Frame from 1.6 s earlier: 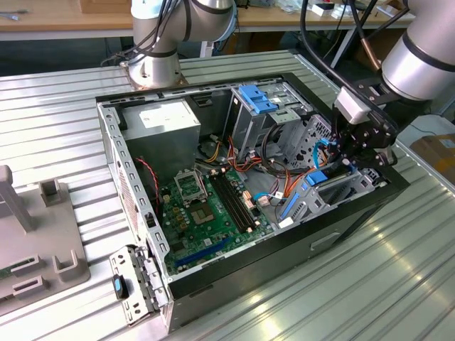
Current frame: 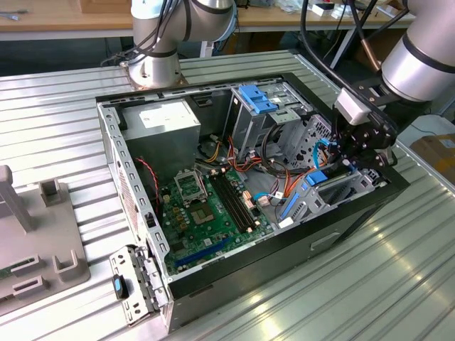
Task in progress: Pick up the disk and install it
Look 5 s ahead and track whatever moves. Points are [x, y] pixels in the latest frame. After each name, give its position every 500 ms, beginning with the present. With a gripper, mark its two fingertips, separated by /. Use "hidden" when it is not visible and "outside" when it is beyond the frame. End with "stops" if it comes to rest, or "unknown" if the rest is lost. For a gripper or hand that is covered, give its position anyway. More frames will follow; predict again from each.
gripper: [337, 162]/[339, 165] [336, 163]/[338, 166] [336, 163]/[338, 166] [335, 164]/[337, 167] [335, 165]/[337, 168] [335, 165]/[337, 168] [334, 165]/[336, 168] [334, 160]/[340, 170] [345, 145]/[352, 154] [347, 142]/[354, 151] [347, 141]/[354, 151]

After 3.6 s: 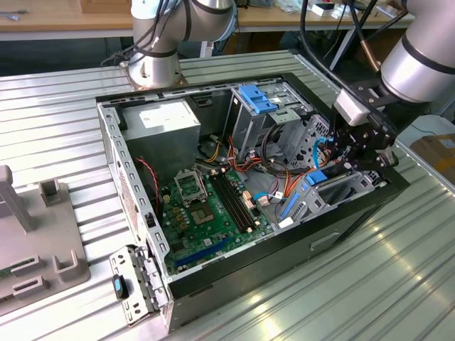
gripper: [336, 158]/[342, 167] [346, 143]/[353, 153] [347, 141]/[354, 151] [347, 141]/[354, 151] [347, 141]/[354, 151] [354, 137]/[361, 146] [346, 128]/[356, 142] [345, 124]/[361, 144] [350, 122]/[366, 142] [345, 123]/[361, 144] [339, 125]/[355, 146]

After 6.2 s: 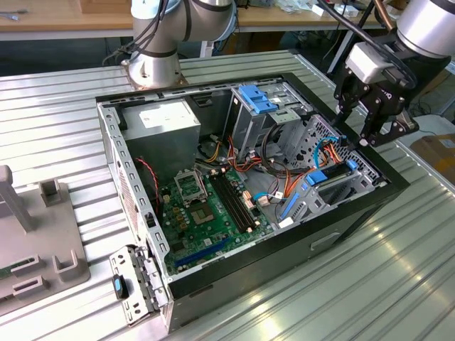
gripper: [339, 126]/[355, 147] [339, 126]/[355, 147] [341, 128]/[357, 149] [343, 132]/[360, 152] [338, 131]/[355, 151] [338, 131]/[355, 150] [342, 137]/[349, 145] stops

